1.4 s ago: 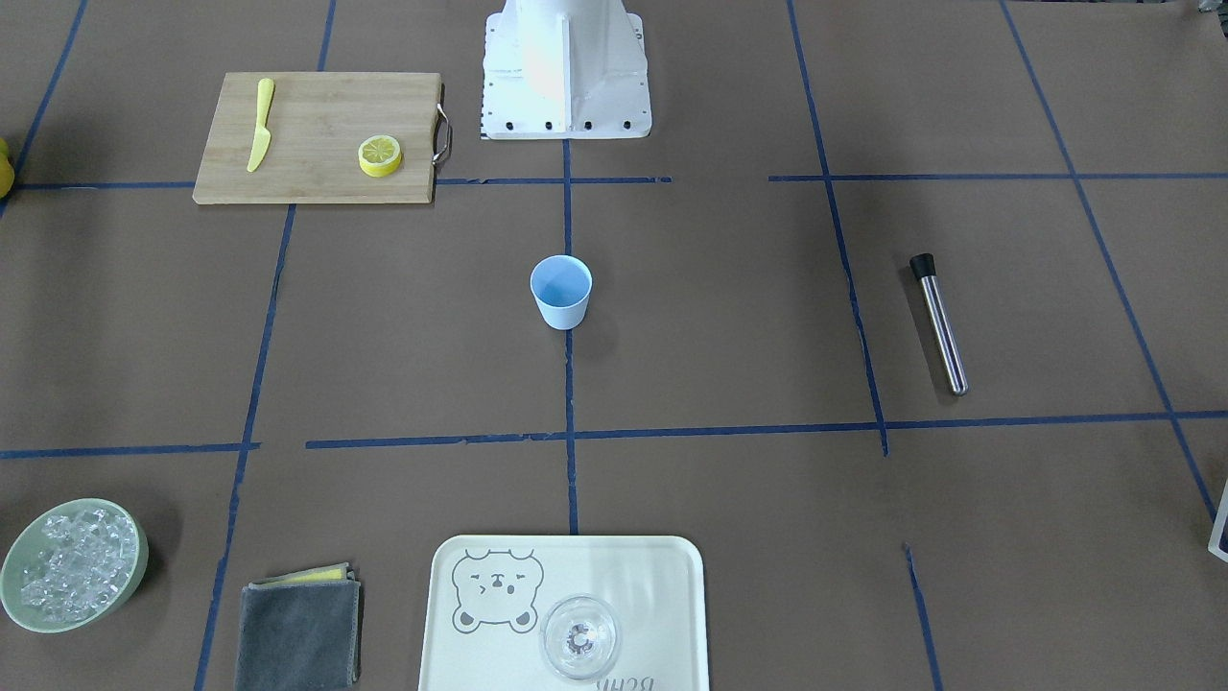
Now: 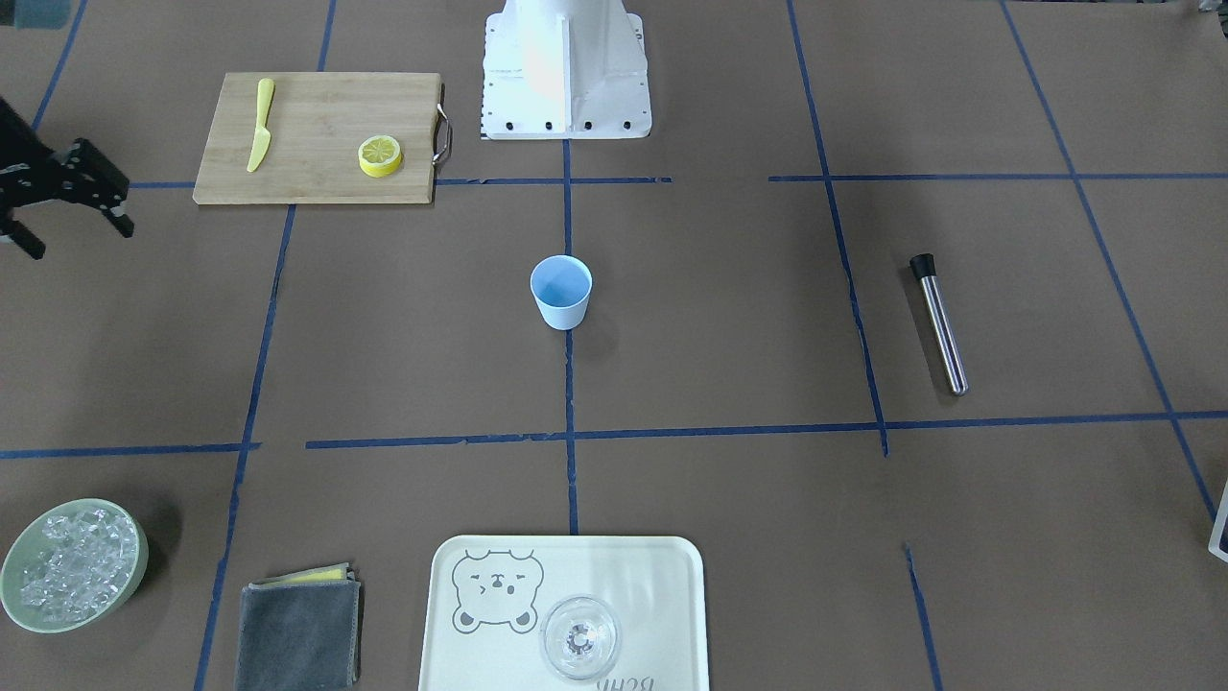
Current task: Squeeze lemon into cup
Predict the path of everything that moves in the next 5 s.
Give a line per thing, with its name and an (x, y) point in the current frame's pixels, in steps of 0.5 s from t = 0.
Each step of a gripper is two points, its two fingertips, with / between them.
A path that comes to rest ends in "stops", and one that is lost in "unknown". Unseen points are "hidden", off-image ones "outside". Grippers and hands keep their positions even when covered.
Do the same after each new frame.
robot's right gripper: (176, 217)/(97, 233) (305, 187)/(236, 192) (365, 162)/(300, 166) (393, 149)/(331, 153) (406, 153)/(345, 157) (407, 156)/(347, 160) (405, 157)/(352, 161) (403, 158)/(357, 161) (401, 158)/(361, 162) (403, 156)/(364, 160) (400, 156)/(379, 158)

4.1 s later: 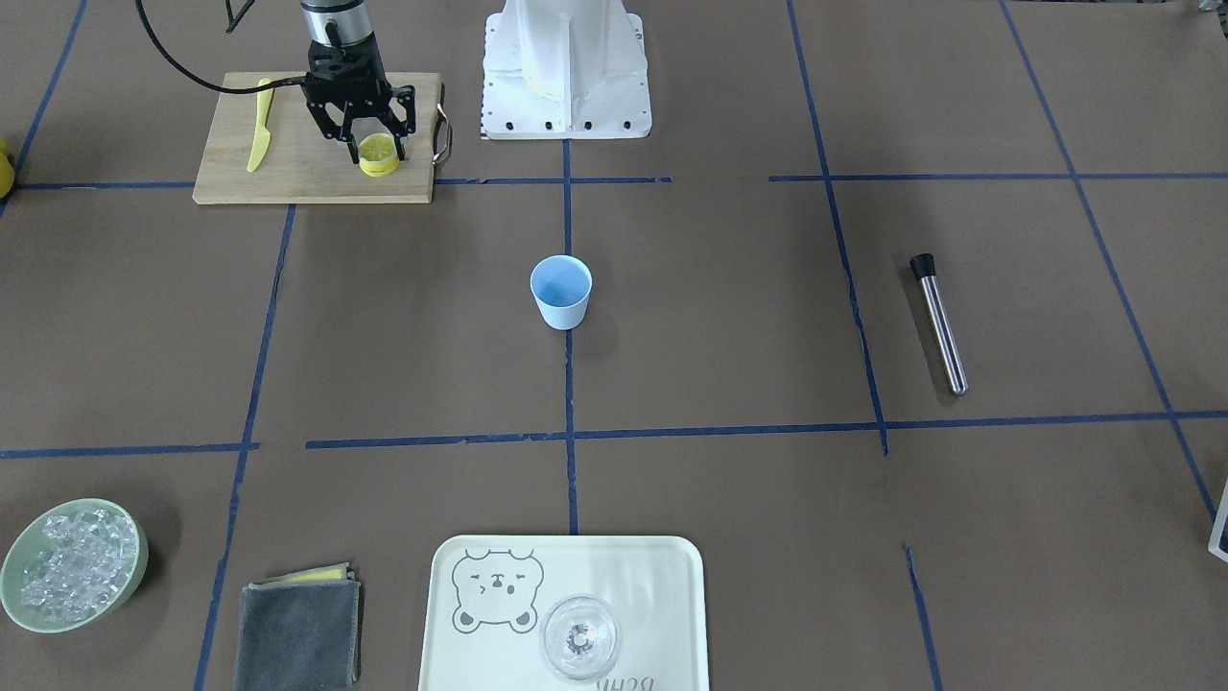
lemon slice: (378, 148) (380, 141) (384, 134) (424, 137) (465, 156) (509, 198) (553, 240) (559, 253) stops
robot's right gripper: (401, 158)/(361, 161) (404, 155)/(365, 158) (406, 157)/(386, 159) (438, 160)/(417, 160) (488, 175)/(464, 174) (551, 234)/(526, 232) (586, 279)/(560, 277) (567, 279)/(537, 277) (566, 273)/(535, 271) stops

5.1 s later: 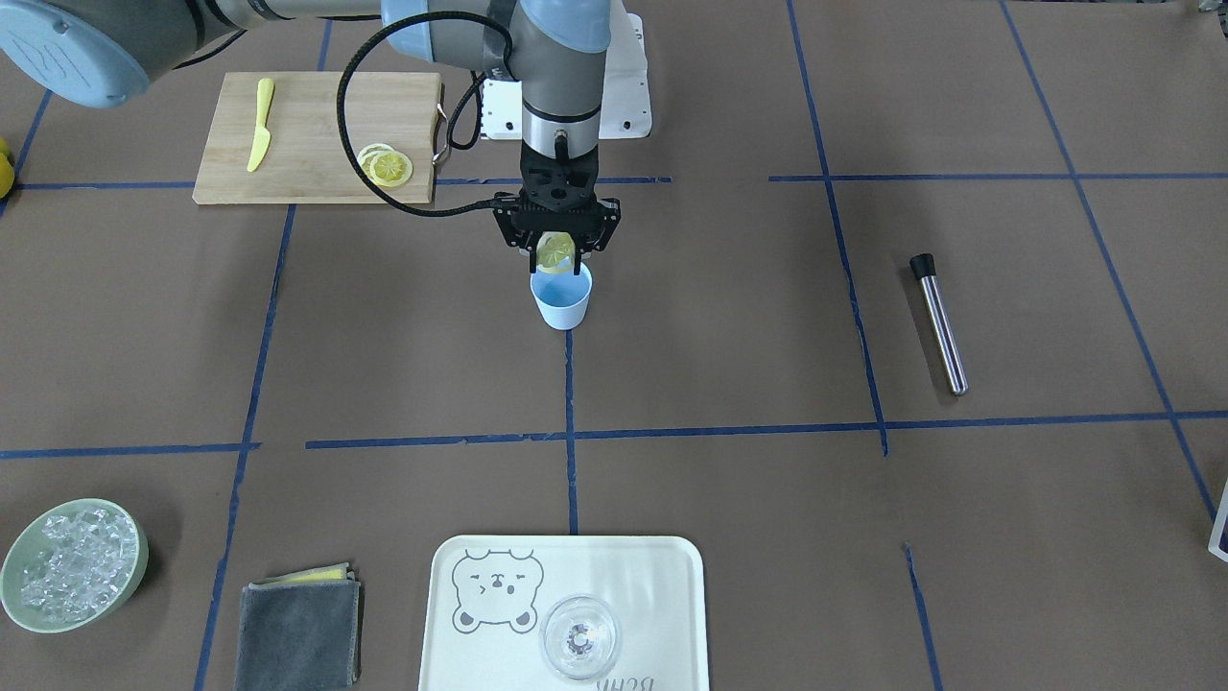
lemon slice: (555, 251) (557, 273) (560, 294) stops
robot's left gripper: outside outside outside outside (1151, 311)/(1075, 275) (1047, 327)/(984, 311) (1011, 360)/(970, 358) (983, 367)/(943, 366) (962, 366)/(927, 365) (952, 367)/(931, 365) (946, 367)/(925, 363)
robot's right gripper: (576, 272)/(536, 270) (588, 269)/(528, 267) (579, 280)/(503, 281) (415, 339)/(325, 355) (50, 379)/outside outside outside stops

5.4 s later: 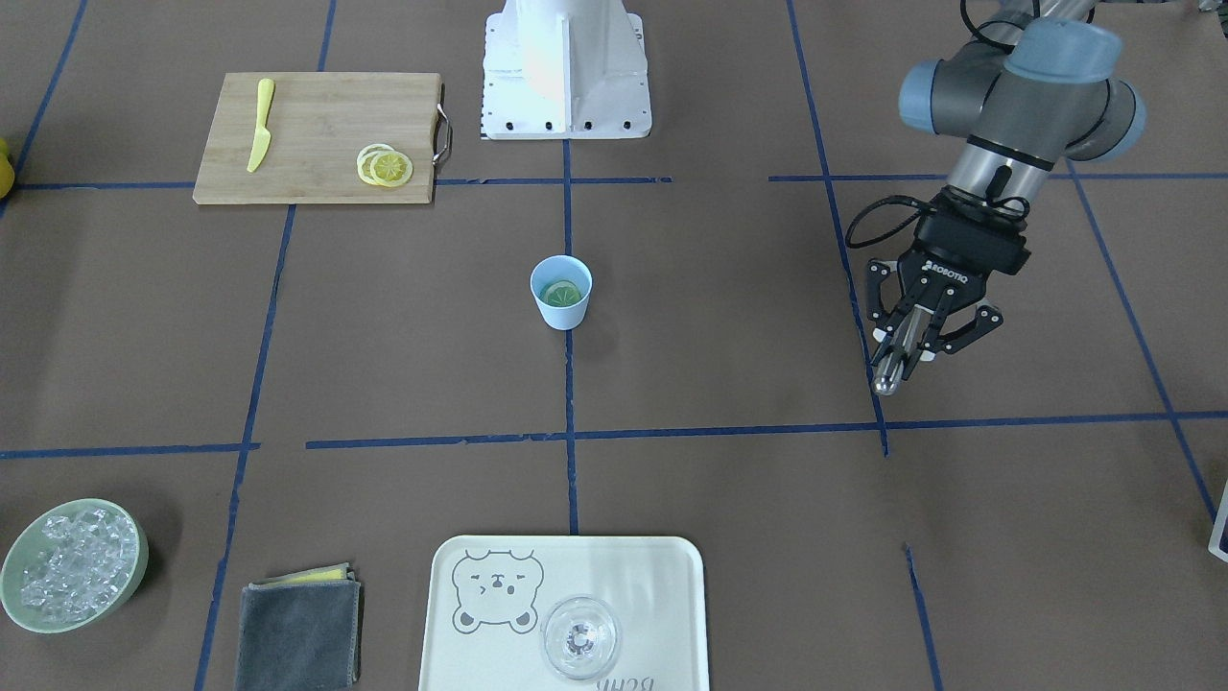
steel muddler with black tip: (906, 342) (798, 301) (679, 256) (598, 248) (568, 267) (559, 276) (550, 286) (545, 284) (545, 263) (561, 254) (663, 308)
robot's left gripper: (904, 378)/(880, 368) (816, 333)/(794, 314) (632, 251)/(613, 229) (565, 271)/(547, 251) (547, 290)/(529, 272) (533, 294)/(515, 277) (531, 300)/(513, 284) (535, 305)/(518, 290) (521, 277)/(502, 260) (543, 264)/(522, 247) (618, 327)/(596, 314)

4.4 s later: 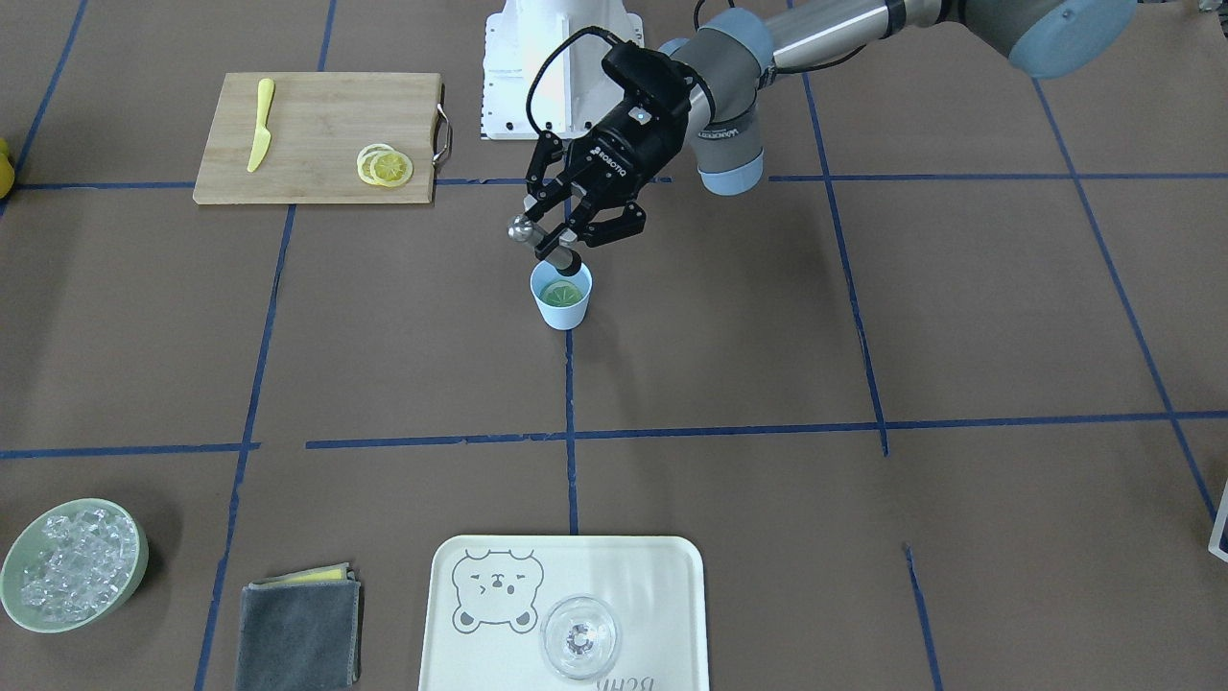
steel muddler with black tip: (545, 246) (646, 300) (748, 353) (837, 356) (922, 344) (951, 333) (940, 321) (930, 309) stops
robot's left gripper: (531, 256)/(511, 239) (601, 313)/(579, 299) (766, 395)/(743, 385) (911, 400)/(887, 394) (972, 387)/(948, 387) (951, 361)/(929, 362) (923, 348)/(902, 348) (925, 348)/(905, 349) (944, 344)/(924, 345) (941, 347)/(920, 347) (963, 343)/(904, 343)

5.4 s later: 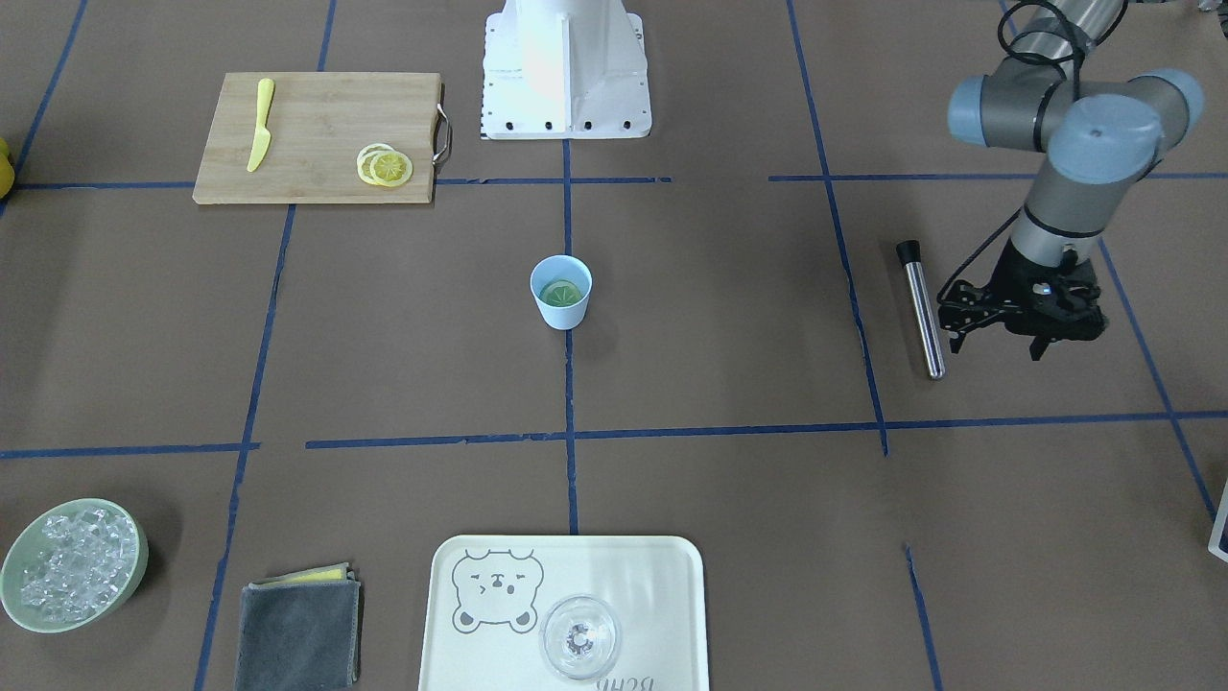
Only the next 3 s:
robot's left gripper: (1028, 356)/(955, 349) outside/(1196, 326) outside outside stops

